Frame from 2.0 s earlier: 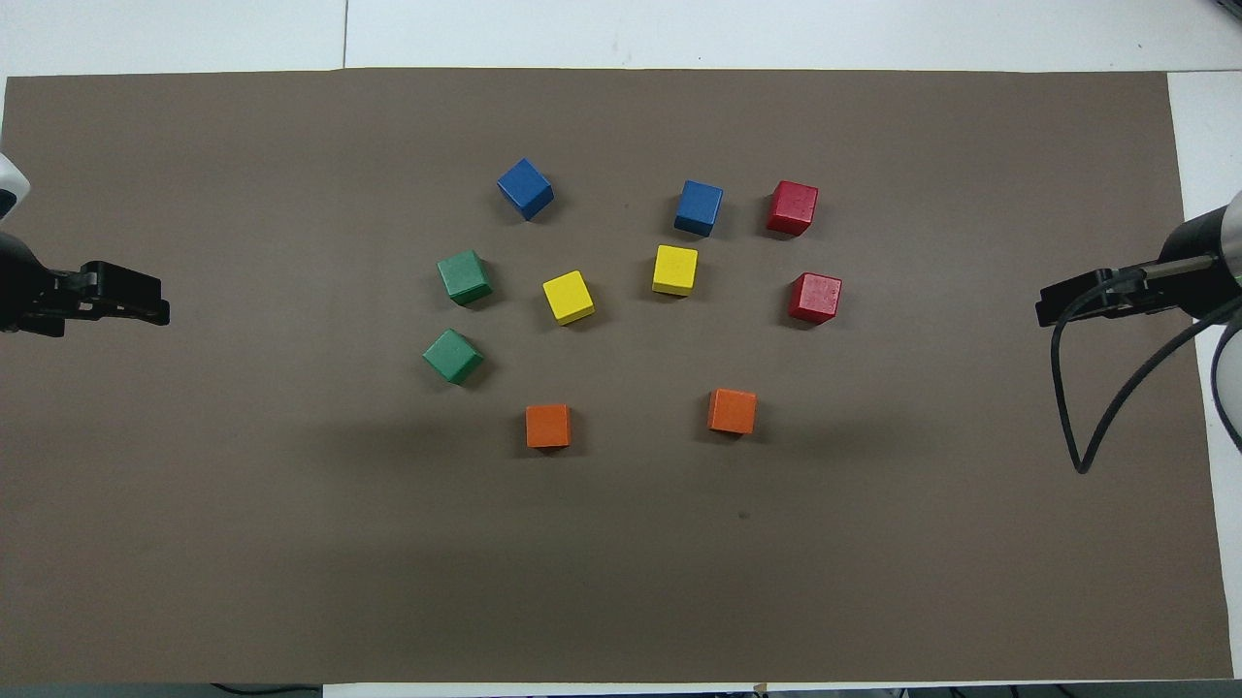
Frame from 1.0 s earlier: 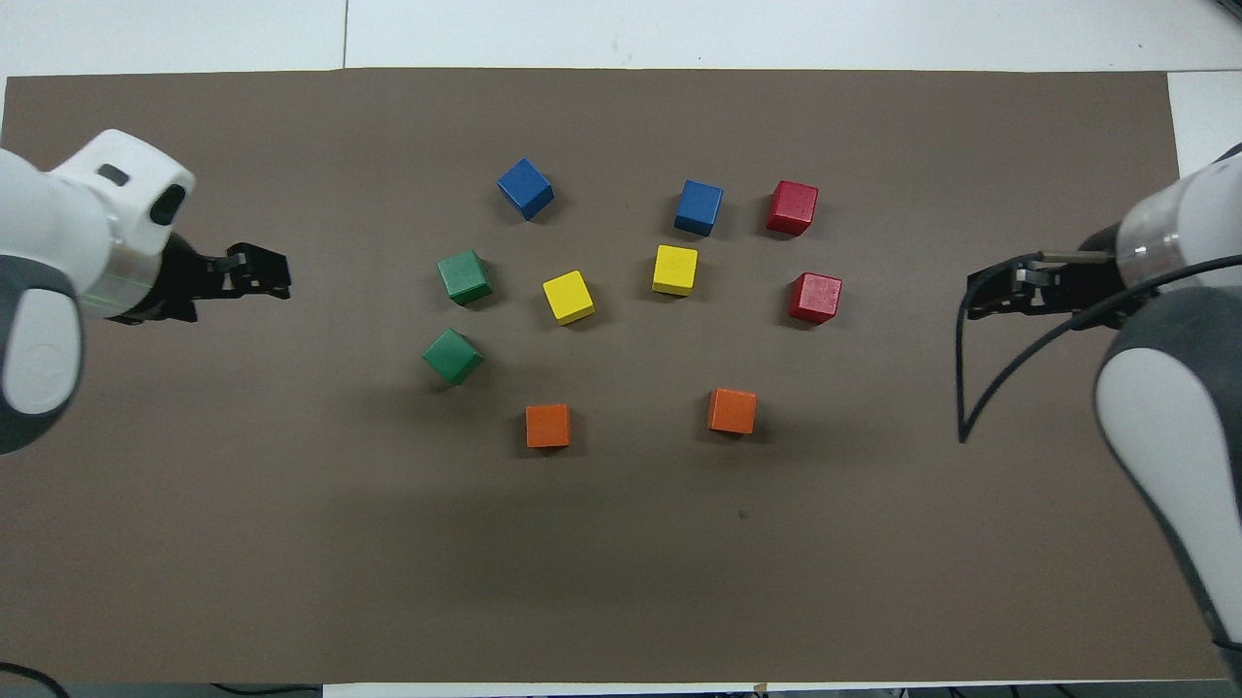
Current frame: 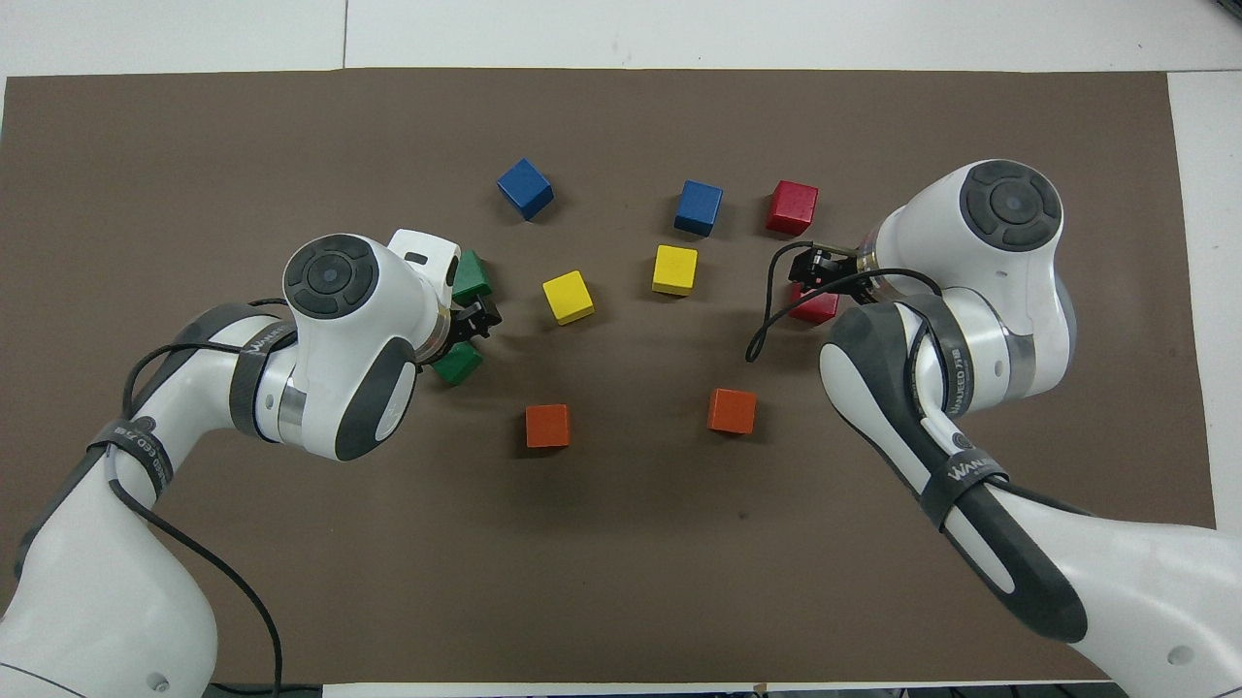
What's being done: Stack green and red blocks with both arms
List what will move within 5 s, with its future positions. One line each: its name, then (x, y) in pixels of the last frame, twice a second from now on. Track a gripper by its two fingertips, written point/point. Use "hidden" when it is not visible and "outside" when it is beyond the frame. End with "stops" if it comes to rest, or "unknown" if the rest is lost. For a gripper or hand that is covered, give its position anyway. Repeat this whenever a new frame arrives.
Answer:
green block: (452, 357) (448, 355) (393, 341) (258, 329) (231, 326) (233, 326) (233, 326) (233, 326) hidden (233, 326) (233, 326)
green block: (464, 277) (464, 277) (464, 277) (464, 277) (464, 277) (464, 277) (464, 277) (464, 277) (464, 277) (337, 279) (223, 300)
red block: (815, 297) (815, 297) (819, 296) (888, 289) (960, 298) (980, 302) hidden (980, 302) stops
robot's left gripper: (479, 327)/(418, 360) (469, 341)/(434, 365) (400, 319)/(364, 337) (240, 313)/(199, 314) (253, 316)/(212, 312) (243, 263)/(174, 275) (443, 232)/(377, 253) (485, 242)/(421, 262) (491, 267)/(446, 285) (375, 271)/(335, 282) (209, 314)/(167, 315)
robot's right gripper: (876, 307)/(808, 284) (852, 315)/(787, 294) (832, 314)/(795, 303) (881, 298)/(842, 292) (996, 314)/(957, 314) (1009, 316)/(969, 317) (1007, 283)/(937, 286) (906, 229)/(833, 220) (843, 207)/(778, 188) (821, 203)/(759, 181) (802, 214)/(767, 200)

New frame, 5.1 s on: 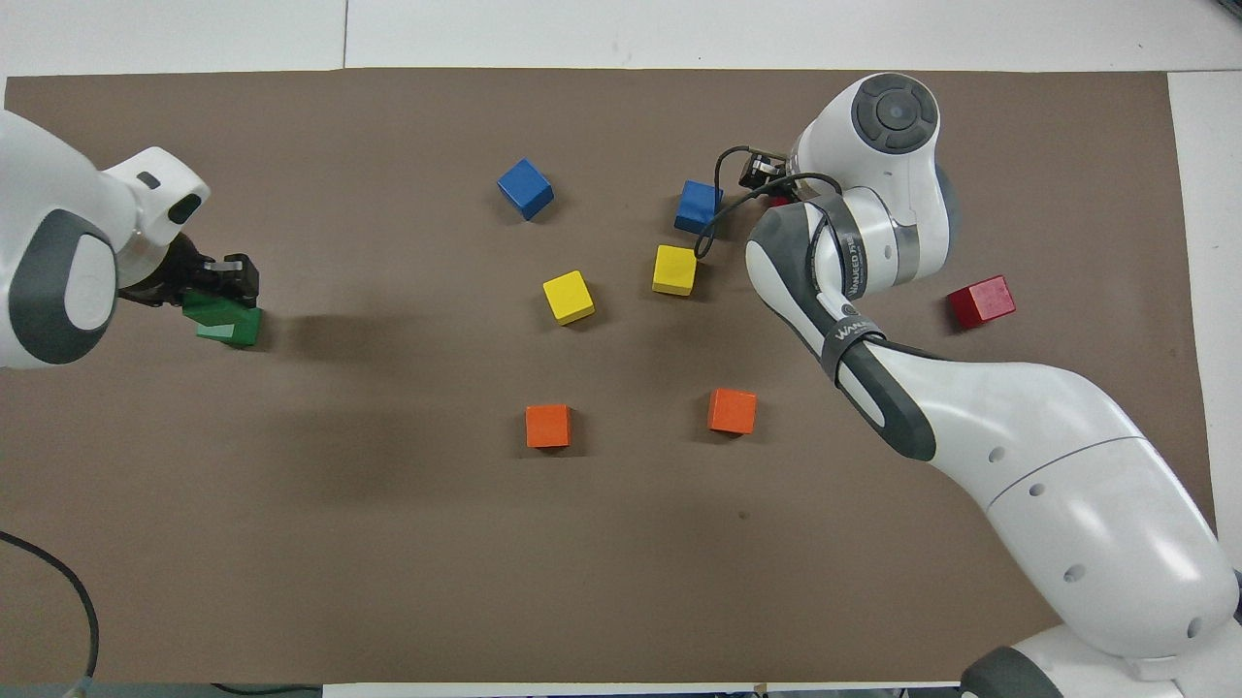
red block: (792, 207) hidden (923, 245) (991, 290) (1011, 299) stops
robot's left gripper: (207, 314)/(165, 315) (226, 310)/(185, 310) (230, 313)/(190, 311) (234, 314)/(190, 311) (228, 316)/(156, 311) (141, 319)/(49, 319) (176, 339)/(85, 339) (165, 344)/(72, 344) (162, 347)/(68, 348) (160, 343)/(62, 341) (186, 328)/(85, 329)
robot's right gripper: (802, 213)/(767, 200) (834, 218)/(795, 210) (988, 262)/(946, 270) (1013, 289)/(974, 305) (1023, 287)/(985, 304) (1038, 281)/(976, 307) (1063, 248)/(993, 280) (1126, 269)/(1031, 288) (1146, 295)/(1046, 312) (1130, 311)/(1029, 329) (1134, 325)/(1036, 340)

